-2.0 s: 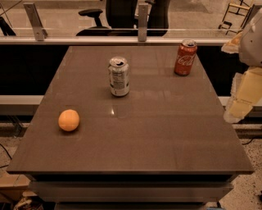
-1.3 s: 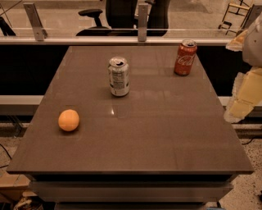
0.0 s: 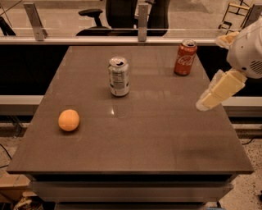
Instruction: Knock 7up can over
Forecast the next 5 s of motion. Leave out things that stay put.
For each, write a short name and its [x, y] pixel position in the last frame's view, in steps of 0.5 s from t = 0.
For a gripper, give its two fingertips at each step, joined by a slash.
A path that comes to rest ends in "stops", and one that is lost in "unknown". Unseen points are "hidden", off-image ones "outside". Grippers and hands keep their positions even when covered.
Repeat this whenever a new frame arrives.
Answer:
robot gripper with yellow fingers: [200, 107]/[216, 41] [193, 103]/[211, 42] [184, 99]/[201, 43] [172, 98]/[189, 45] [158, 99]/[174, 48] [143, 106]/[163, 57] [141, 106]/[162, 58] [135, 104]/[157, 58] [130, 102]/[151, 57] [124, 100]/[146, 56] [118, 98]/[139, 55]

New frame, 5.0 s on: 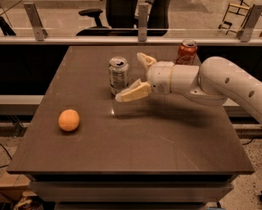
silver 7up can: [119, 77] [119, 77] [119, 77] [119, 77] [117, 78] [116, 78] [115, 78] [116, 77] [123, 74] [129, 71] [137, 70]
robot gripper with yellow fingers: [118, 98]/[139, 55] [115, 96]/[135, 54] [112, 94]/[130, 53] [107, 93]/[124, 54] [103, 88]/[118, 58] [100, 82]/[112, 62] [100, 80]/[110, 64] [102, 78]/[111, 63] [108, 75]/[118, 60] [115, 73]/[124, 58] [122, 71]/[132, 56]

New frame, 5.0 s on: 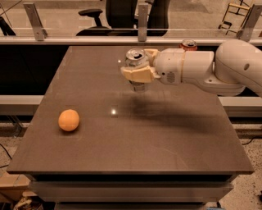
silver 7up can: [137, 70] [144, 69] [152, 68] [159, 63] [168, 58] [175, 63] [180, 73] [181, 78] [181, 84] [181, 88] [183, 92]
robot gripper with yellow fingers: [122, 71]/[132, 56] [129, 69]/[138, 53] [135, 68]/[145, 52] [141, 65]/[150, 48] [149, 61]/[157, 45] [154, 67]/[162, 51] [160, 77]/[167, 60] [161, 84]/[167, 66] [162, 90]/[168, 73] [162, 95]/[168, 77] [165, 100]/[171, 82]

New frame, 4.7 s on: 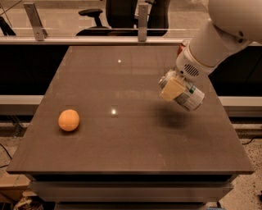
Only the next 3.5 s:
silver 7up can: [182, 90] [184, 94] [181, 97] [177, 102] [174, 107] [175, 108] stops
robot gripper with yellow fingers: [163, 97]/[169, 79] [166, 102]/[172, 84] [164, 106]/[170, 88] [160, 110]/[166, 93] [157, 116]/[163, 98] [158, 117]/[164, 100] stops

